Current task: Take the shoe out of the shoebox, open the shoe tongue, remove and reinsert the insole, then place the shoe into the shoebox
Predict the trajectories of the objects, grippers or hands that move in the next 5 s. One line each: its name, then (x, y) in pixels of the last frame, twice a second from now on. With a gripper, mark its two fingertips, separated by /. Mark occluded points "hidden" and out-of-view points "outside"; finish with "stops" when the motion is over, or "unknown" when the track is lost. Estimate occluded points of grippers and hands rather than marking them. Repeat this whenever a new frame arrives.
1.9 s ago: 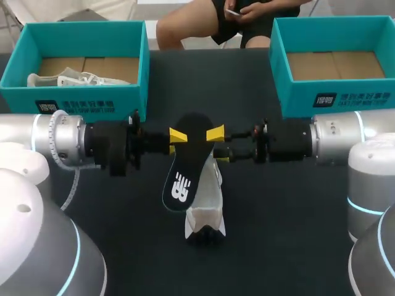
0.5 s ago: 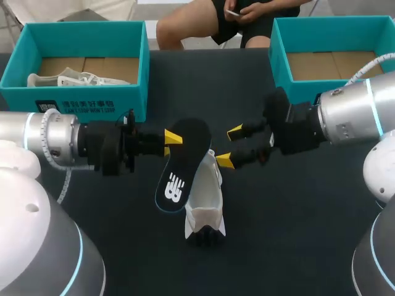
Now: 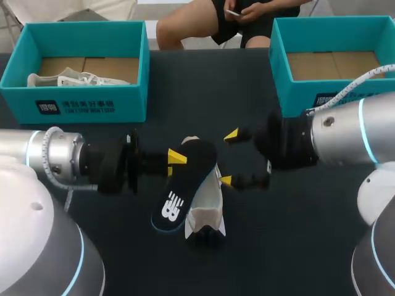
black insole: (184, 185) (182, 208) (184, 216) (184, 216) (184, 215) (184, 217) (182, 221) (178, 223) (179, 218) (188, 209) (191, 206)
robot's left gripper: (186, 164)/(186, 166) (184, 187)/(184, 190) (185, 196)/(186, 198) (185, 195)/(186, 198) (185, 195)/(186, 198) (185, 195)/(186, 198) (186, 206)/(186, 208) (178, 204)/(178, 207) (179, 203)/(179, 206) (188, 198)/(188, 201) (192, 199)/(192, 201)
robot's right gripper: (221, 181)/(226, 146) (229, 201)/(233, 165) (230, 203)/(235, 167) (235, 209)/(235, 171) (233, 207)/(232, 170) (231, 207)/(230, 170) (234, 203)/(234, 165) (226, 206)/(225, 169) (222, 205)/(222, 169) stops

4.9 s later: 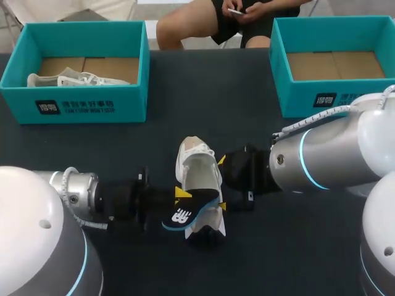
black insole: (191, 208) (193, 197) (197, 195) (200, 193) (198, 195) (196, 184) (197, 183) (199, 182) stops
robot's left gripper: (191, 200)/(191, 202) (191, 190)/(191, 192) (194, 186)/(194, 190) (198, 179)/(197, 192) (196, 196)/(196, 198) (193, 188)/(193, 190) (197, 182)/(197, 191) (196, 192)/(196, 194) (196, 190)/(196, 192) (198, 185)/(197, 192) (196, 190)/(196, 195)

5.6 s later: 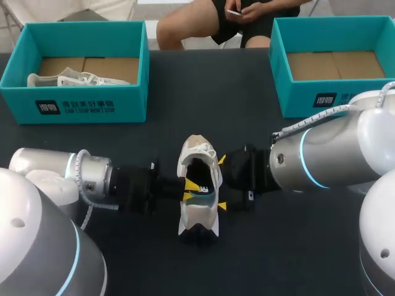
robot's left gripper: (199, 193)/(198, 194) (198, 186)/(196, 198) (192, 183)/(190, 200) (186, 178)/(185, 196) (182, 172)/(176, 188) (191, 149)/(168, 178) (194, 148)/(167, 175) stops
robot's right gripper: (221, 205)/(221, 169) (221, 205)/(221, 169) (221, 205)/(221, 169) (221, 205)/(221, 169) (221, 205)/(221, 169) (233, 198)/(234, 163) (254, 180)/(254, 144) (263, 172)/(267, 137) (265, 170)/(270, 137) (264, 169)/(266, 138) (275, 159)/(271, 129)

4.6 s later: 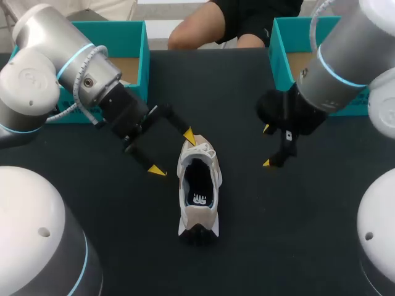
robot's left gripper: (194, 148)/(167, 175) (194, 148)/(167, 175) (193, 148)/(167, 175) (188, 150)/(158, 171) (182, 154)/(170, 157) (184, 159)/(184, 159) (197, 184)/(196, 184) (202, 196)/(201, 196) (198, 205)/(197, 205) (200, 205)/(199, 205) (200, 220)/(199, 220)
robot's right gripper: (267, 168)/(267, 138) (276, 159)/(273, 128) (289, 163)/(285, 130) stops

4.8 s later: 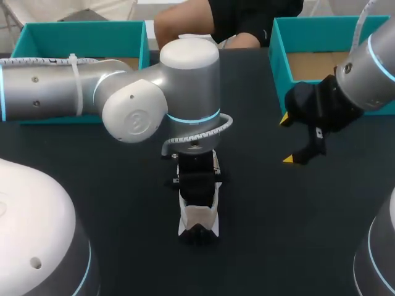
robot's left gripper: (199, 214)/(198, 214) (203, 216)/(202, 216) (193, 189)/(193, 189) (200, 183)/(199, 183) (199, 183)/(199, 183) (201, 183)/(191, 183) (211, 181)/(177, 184) (213, 178)/(179, 180) (212, 169)/(177, 171) (209, 149)/(174, 153) (205, 147)/(172, 150)

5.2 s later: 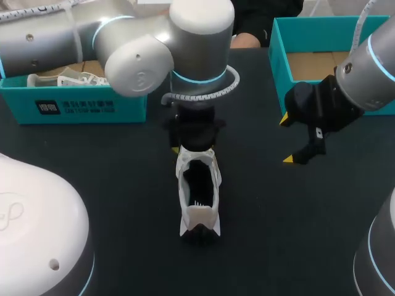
robot's left gripper: (204, 151)/(178, 152) (203, 159)/(182, 160) (201, 164)/(183, 164) (204, 173)/(186, 173) (200, 173)/(185, 174) (203, 173)/(189, 174) (205, 161)/(184, 168) (204, 154)/(174, 173) (191, 157)/(172, 186) (190, 172)/(186, 207) (194, 179)/(190, 215)

